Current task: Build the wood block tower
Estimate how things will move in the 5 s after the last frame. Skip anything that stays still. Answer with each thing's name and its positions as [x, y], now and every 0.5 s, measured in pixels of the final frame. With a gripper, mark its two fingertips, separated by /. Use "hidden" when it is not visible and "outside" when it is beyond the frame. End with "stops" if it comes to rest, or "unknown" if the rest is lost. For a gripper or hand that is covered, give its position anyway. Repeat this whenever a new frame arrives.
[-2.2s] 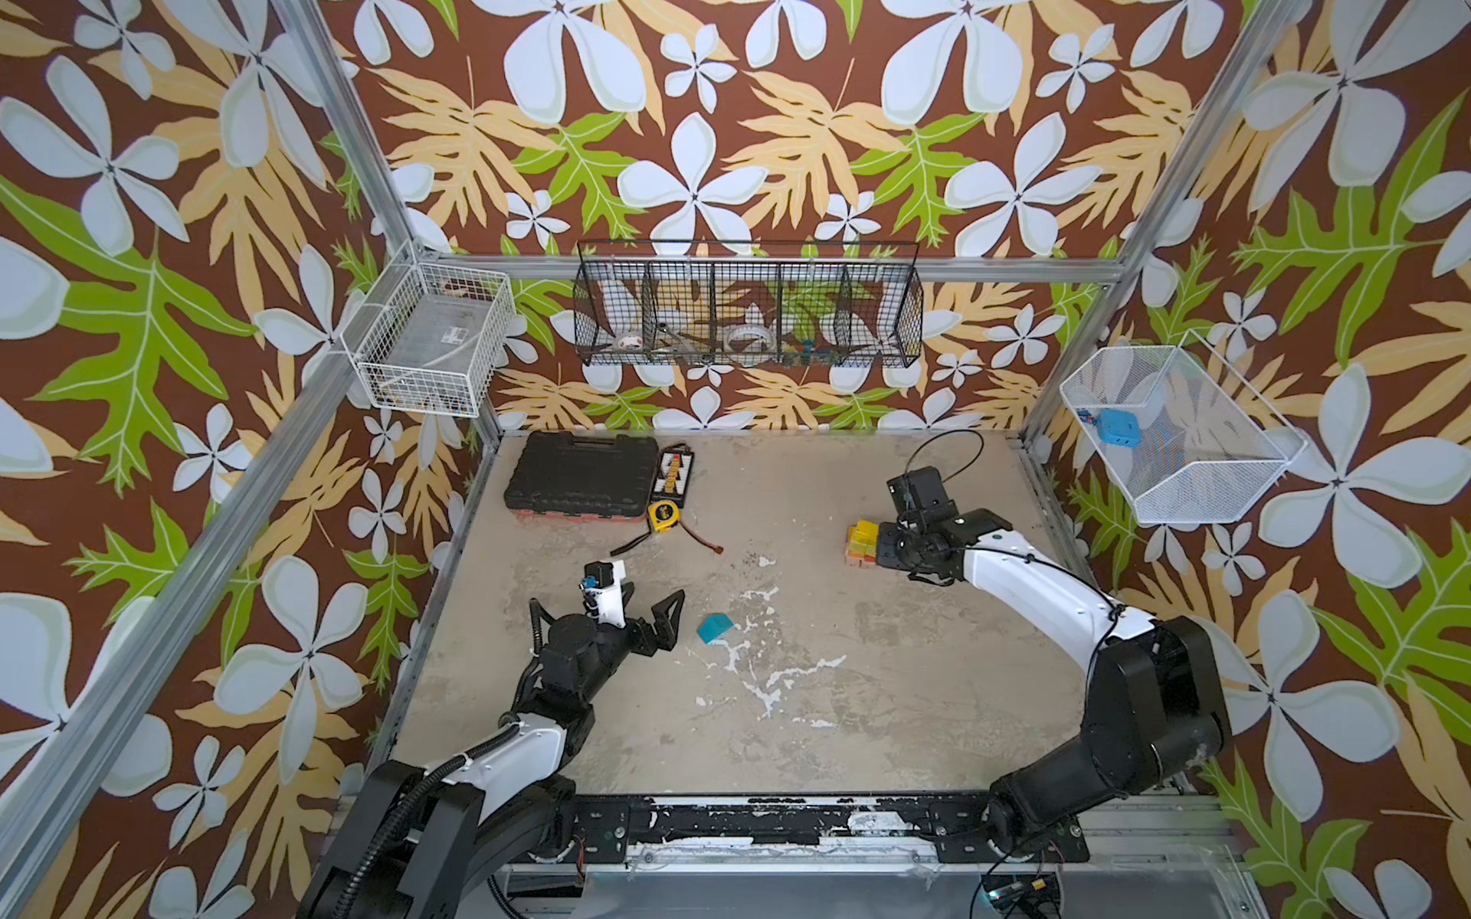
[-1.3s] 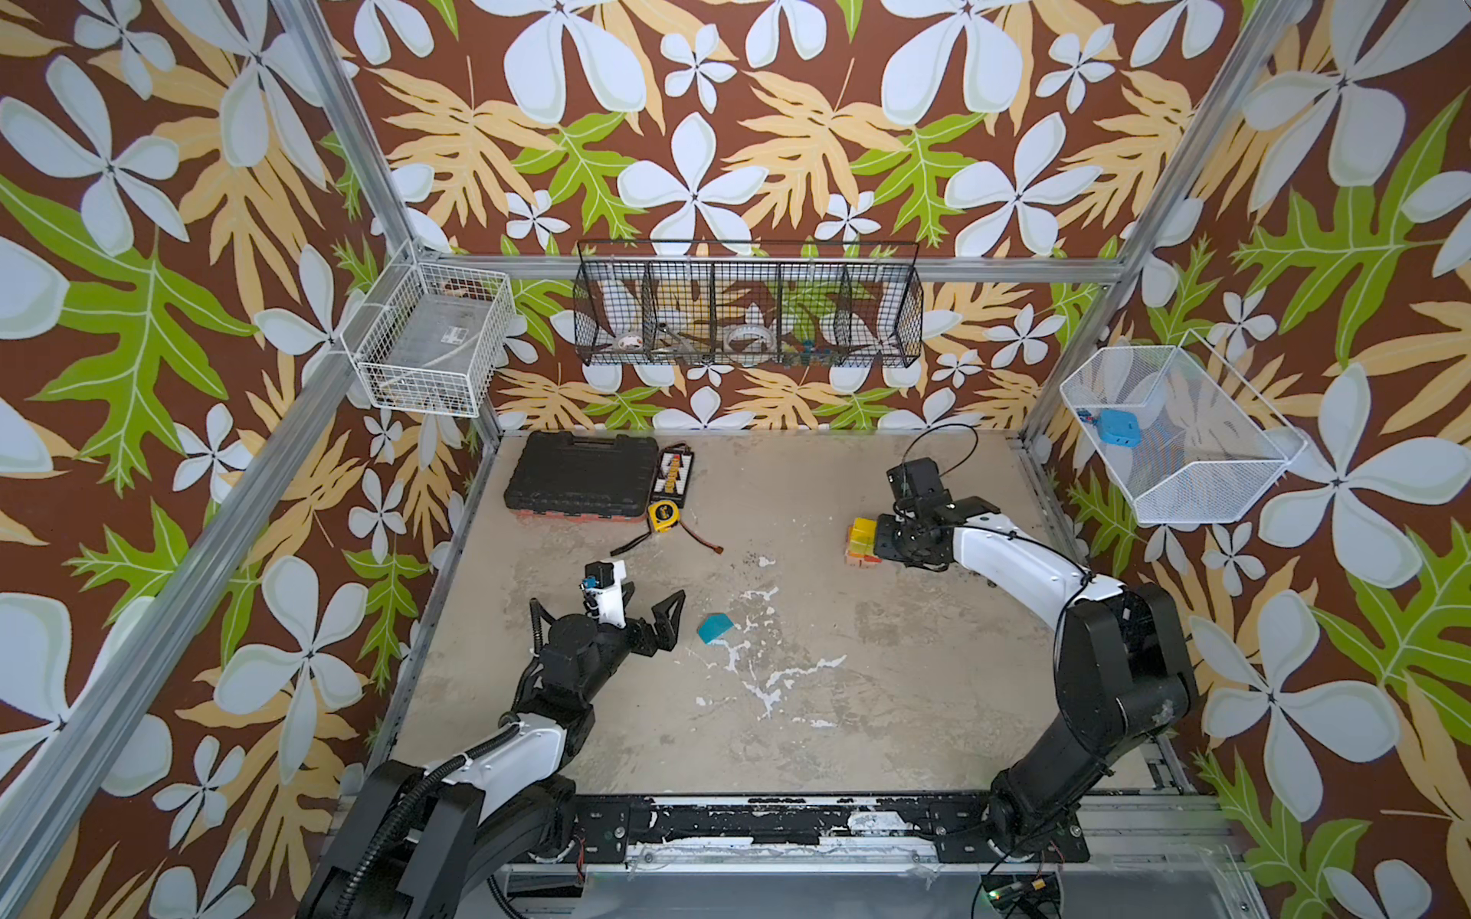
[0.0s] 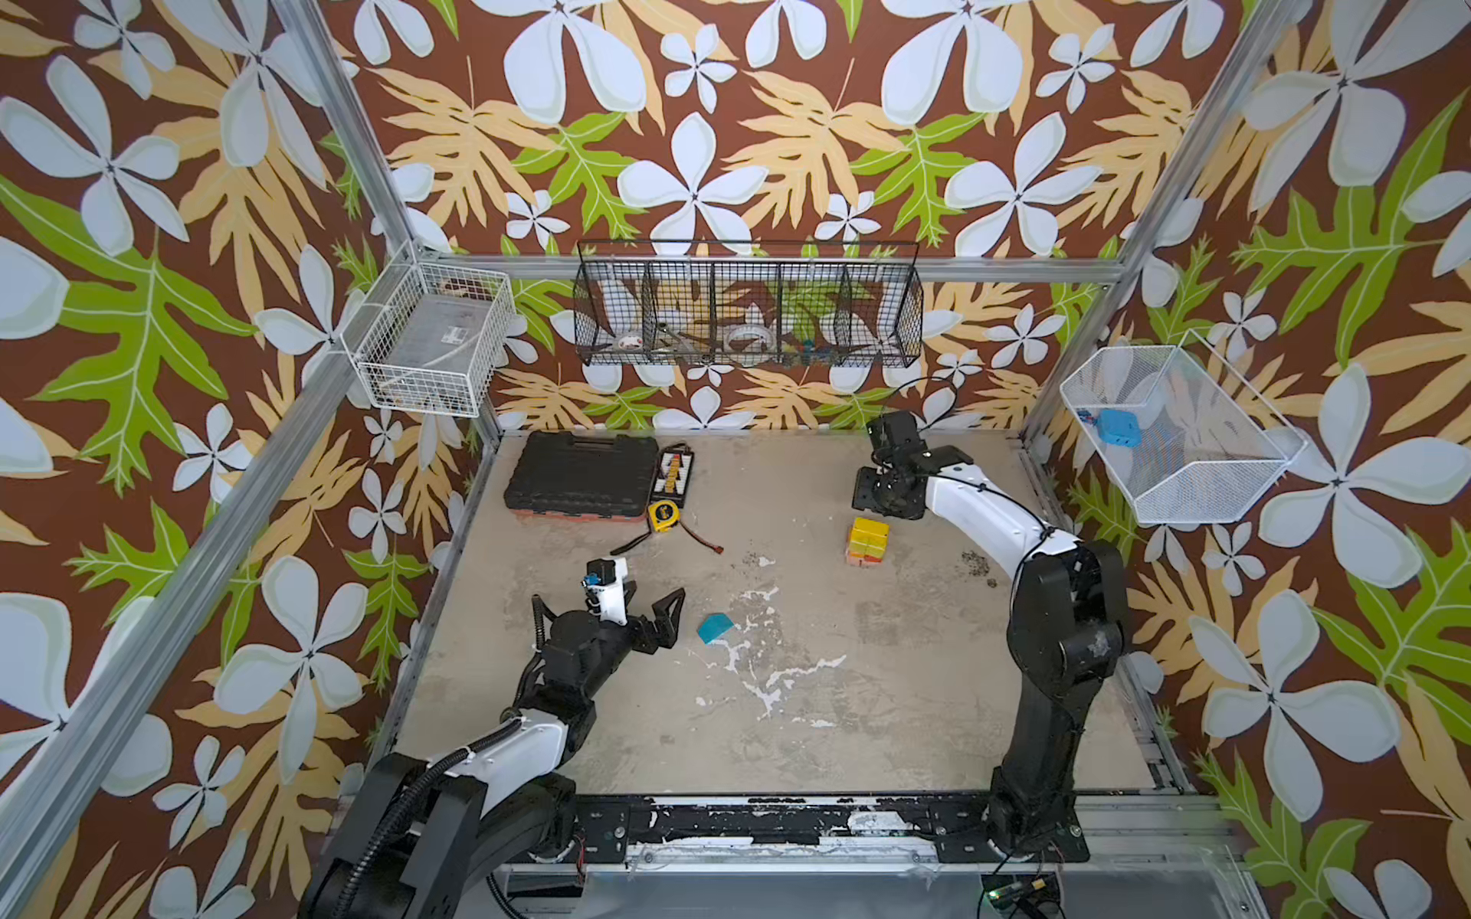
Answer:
robot's left gripper: [636, 584]/[683, 592] [636, 584]/[683, 593] [636, 584]/[683, 593] [693, 572]/[732, 599] [787, 547]/[819, 579] [814, 534]/[848, 561] [826, 531]/[860, 556] [825, 523]/[861, 547] stops
robot's right gripper: [858, 497]/[889, 503] [859, 511]/[884, 515] [859, 515]/[885, 519] [875, 484]/[904, 492] [900, 490]/[926, 499] [881, 504]/[904, 511] stops

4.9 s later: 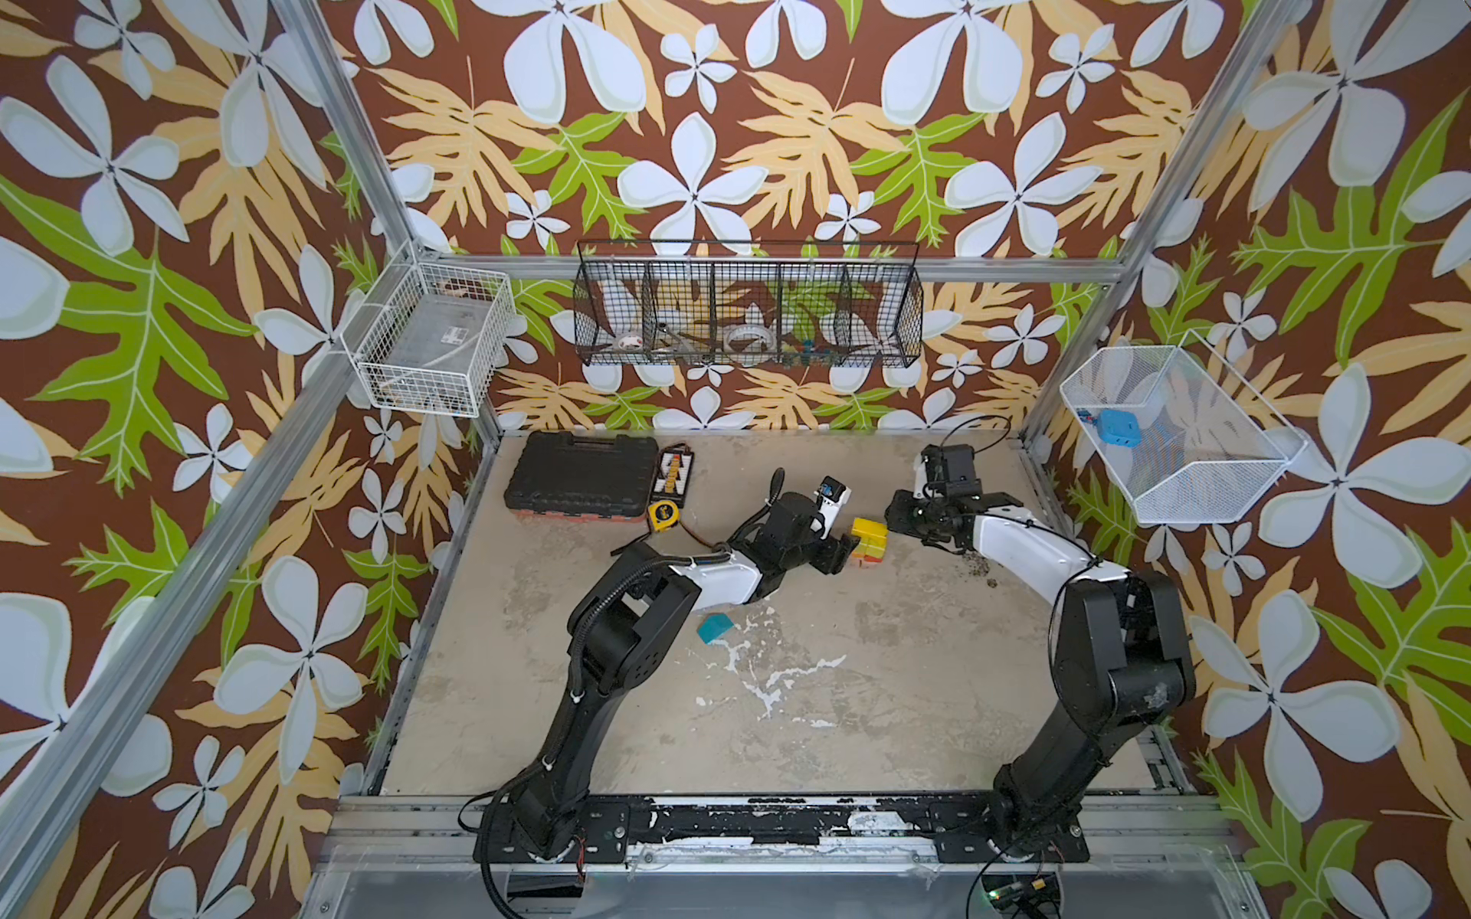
teal roof block: [715, 625] [715, 625] [715, 625] [715, 625] [715, 625] hidden [716, 625] [720, 627] [724, 627] [726, 625] [790, 548]
robot's left gripper: [831, 521]/[860, 541] [840, 526]/[865, 546] [848, 531]/[871, 551] [853, 532]/[877, 552] [842, 531]/[871, 554] [742, 584]/[781, 608] [704, 612]/[745, 631] [708, 627]/[741, 643] [717, 630]/[738, 640] [724, 623]/[741, 631] [732, 598]/[748, 605]
robot's right gripper: [884, 514]/[905, 519] [887, 513]/[907, 519] [888, 513]/[908, 519] [888, 513]/[908, 519] [892, 502]/[922, 510] [908, 501]/[946, 512] [927, 544]/[966, 560] stops

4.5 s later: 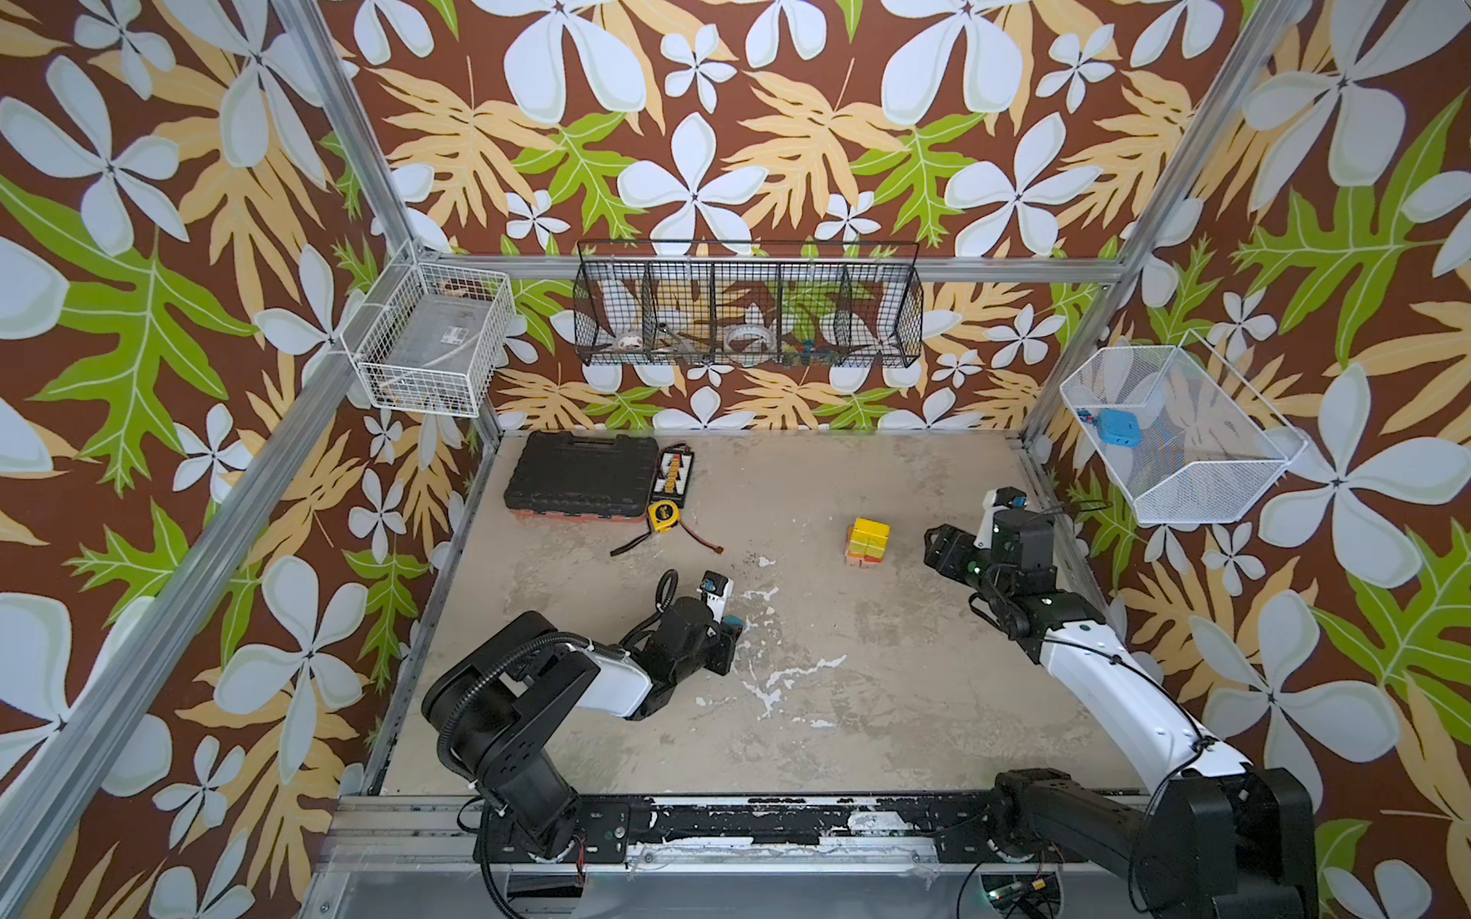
teal roof block: [726, 625] [790, 548] [854, 470] [874, 490] [878, 513] stops
robot's left gripper: [724, 623]/[741, 631] [732, 598]/[748, 605] [850, 459]/[860, 477] [880, 485]/[880, 504] [887, 508]/[885, 526] [887, 514]/[885, 532] [885, 518]/[883, 535] [883, 520]/[881, 537] [882, 509]/[881, 540] [878, 503]/[878, 534] [877, 498]/[877, 543]

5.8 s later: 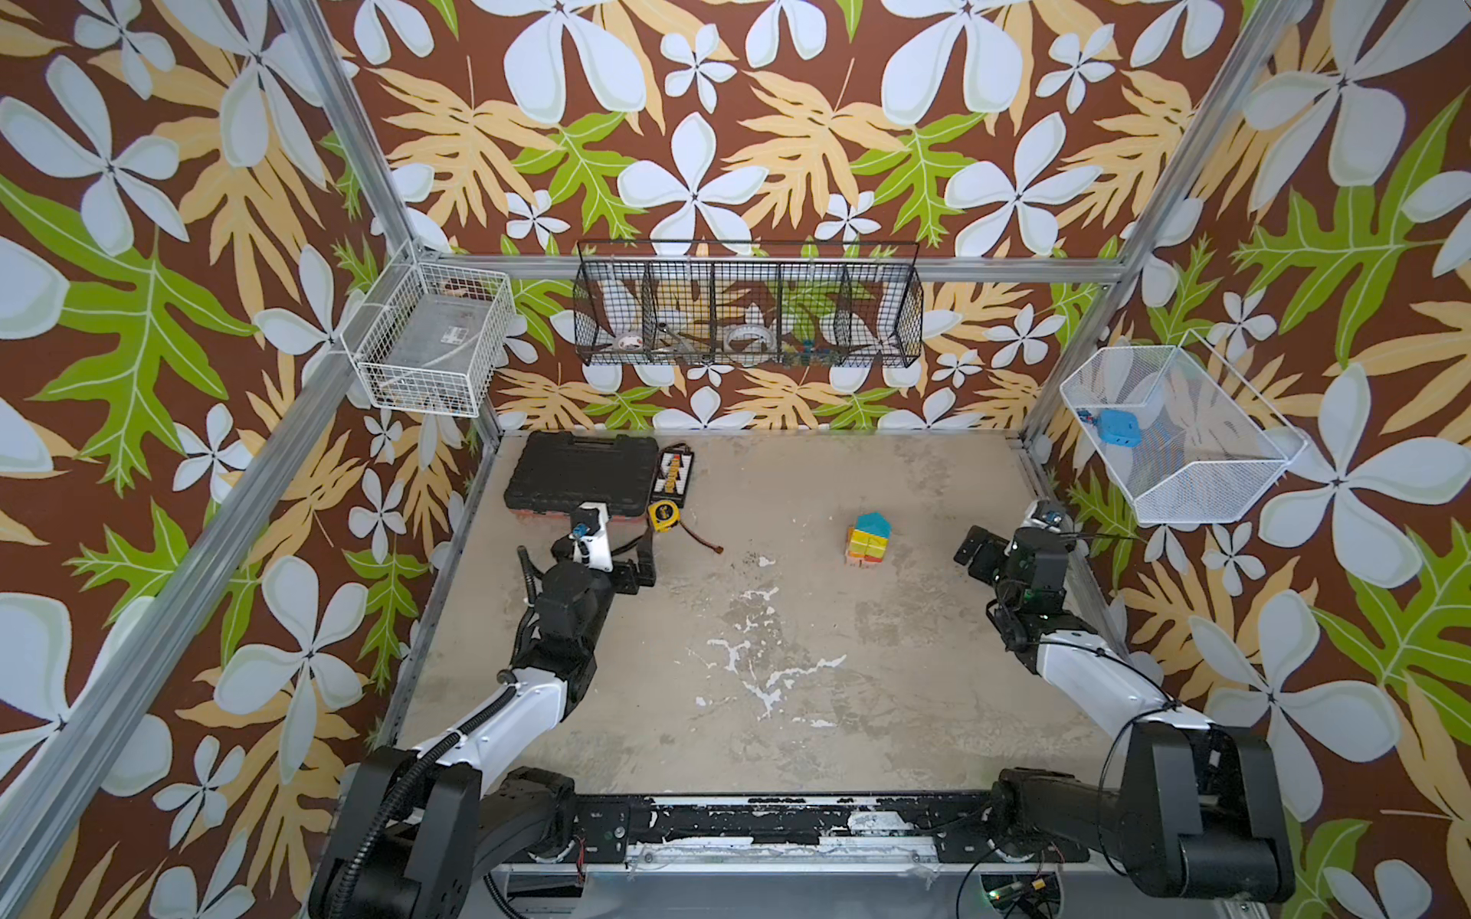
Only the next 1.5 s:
robot's left gripper: [588, 527]/[648, 531] [543, 572]/[602, 562] stops
robot's right gripper: [972, 530]/[1027, 554] [949, 560]/[1004, 570] stops

